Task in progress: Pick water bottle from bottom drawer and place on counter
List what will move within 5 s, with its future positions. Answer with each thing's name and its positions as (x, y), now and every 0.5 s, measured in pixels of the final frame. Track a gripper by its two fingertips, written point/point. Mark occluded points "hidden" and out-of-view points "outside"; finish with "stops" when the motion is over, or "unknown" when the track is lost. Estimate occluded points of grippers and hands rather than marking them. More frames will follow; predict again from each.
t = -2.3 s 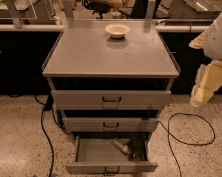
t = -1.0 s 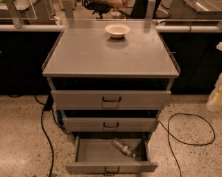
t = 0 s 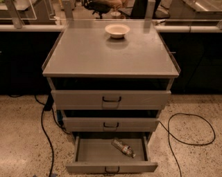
robot gripper: outside outside outside outside (212, 158)/(221, 111) (207, 162)/(217, 112) (205, 168)/(214, 117) (195, 173)/(204, 128) (186, 176)/(195, 140) (179, 176)/(189, 144) (173, 176)/(182, 149)

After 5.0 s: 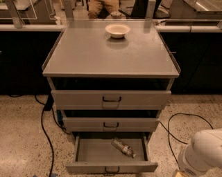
robot gripper: (173, 176)/(182, 149) (162, 176)/(171, 149) (151, 176)/(160, 146) (147, 176)/(155, 148) (137, 176)/(145, 151) (131, 175)/(140, 147) (128, 174)/(137, 145) (126, 167)/(135, 140) (124, 162)/(133, 137) (124, 160)/(133, 137) (124, 159)/(133, 137)

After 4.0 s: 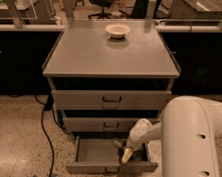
robot gripper: (124, 162)/(133, 137) (124, 160)/(133, 137) (124, 159)/(133, 137) (124, 158)/(133, 137) (122, 160)/(132, 139) (121, 162)/(131, 141) (119, 162)/(130, 142) (119, 163)/(129, 142) stops

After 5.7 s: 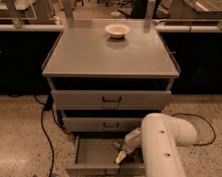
clear plastic water bottle: (123, 150) (123, 150) (124, 149) (125, 149) (125, 148) (124, 149) (125, 149) (133, 146) (142, 142) (146, 142) (150, 143)
robot gripper: (117, 163)/(128, 142) (117, 160)/(129, 142) (119, 157)/(128, 143) (122, 154)/(128, 145) (123, 151)/(128, 146) (123, 152)/(127, 146) (123, 153)/(128, 147) (131, 150)/(136, 143) (138, 146)/(144, 140) (143, 146)/(149, 139) (146, 146)/(152, 139)

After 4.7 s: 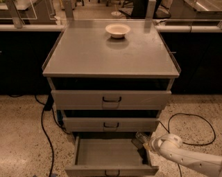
clear plastic water bottle: (147, 142) (151, 143) (156, 143) (163, 145) (170, 149) (162, 147) (153, 144) (148, 141) (147, 141) (147, 141) (149, 141)
robot gripper: (144, 146)/(149, 139) (147, 146)/(153, 140) (152, 147)/(159, 141) (158, 149)/(166, 143) (165, 152)/(173, 146) (157, 150)/(165, 143) (149, 148)/(156, 140) (144, 146)/(152, 138) (143, 146)/(151, 138) (143, 146)/(151, 138) (145, 146)/(154, 138)

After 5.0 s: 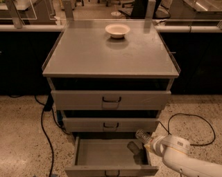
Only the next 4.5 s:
clear plastic water bottle: (149, 141) (159, 140) (165, 137) (167, 133) (161, 125) (170, 122) (180, 118) (189, 114) (196, 108) (192, 101)
robot gripper: (145, 146)/(154, 138) (154, 145)/(164, 136) (161, 143)/(172, 134) (162, 139)/(174, 130) (156, 130)/(168, 122) (165, 127)/(178, 119) (174, 123)/(188, 117) (183, 119)/(198, 113) (189, 113)/(205, 108) (185, 106)/(201, 101)

